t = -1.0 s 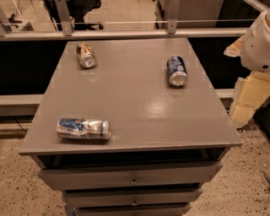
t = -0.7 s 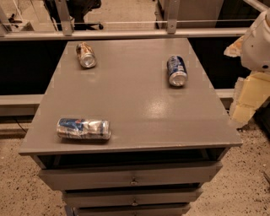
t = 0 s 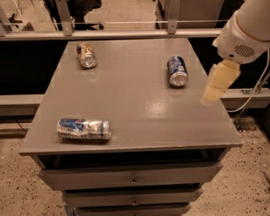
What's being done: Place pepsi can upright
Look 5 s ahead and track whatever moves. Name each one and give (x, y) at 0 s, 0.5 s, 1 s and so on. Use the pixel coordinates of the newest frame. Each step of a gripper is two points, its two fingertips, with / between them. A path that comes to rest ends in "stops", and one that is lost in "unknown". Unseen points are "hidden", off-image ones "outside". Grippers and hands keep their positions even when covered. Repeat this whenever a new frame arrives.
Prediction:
blue pepsi can: (177, 71) (177, 71) (177, 71) (177, 71) (177, 71) (177, 71) (177, 71) (178, 70) (177, 64) (173, 55) (169, 50)
robot gripper with yellow fingers: (205, 103)/(213, 43) (186, 88)/(206, 44) (168, 73)/(199, 44) (154, 63)/(195, 46) (152, 64)/(197, 51) (155, 67)/(199, 56) (157, 71)/(197, 61) (163, 71)/(190, 63) (164, 64)/(185, 56) (158, 53)/(176, 43) (153, 46)/(167, 35)

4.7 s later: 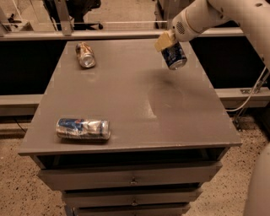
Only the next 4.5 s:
blue pepsi can: (172, 52) (167, 48) (164, 49) (161, 53) (160, 58) (160, 64) (161, 68) (162, 71) stops
robot gripper with yellow fingers: (157, 49)/(173, 39) (151, 45)/(165, 32) (149, 46)/(159, 31) (148, 50)/(156, 32) (149, 57)/(155, 36) (150, 65)/(156, 42) (152, 70)/(157, 47) (154, 75)/(159, 52) (161, 84)/(166, 49) (167, 91)/(173, 44)

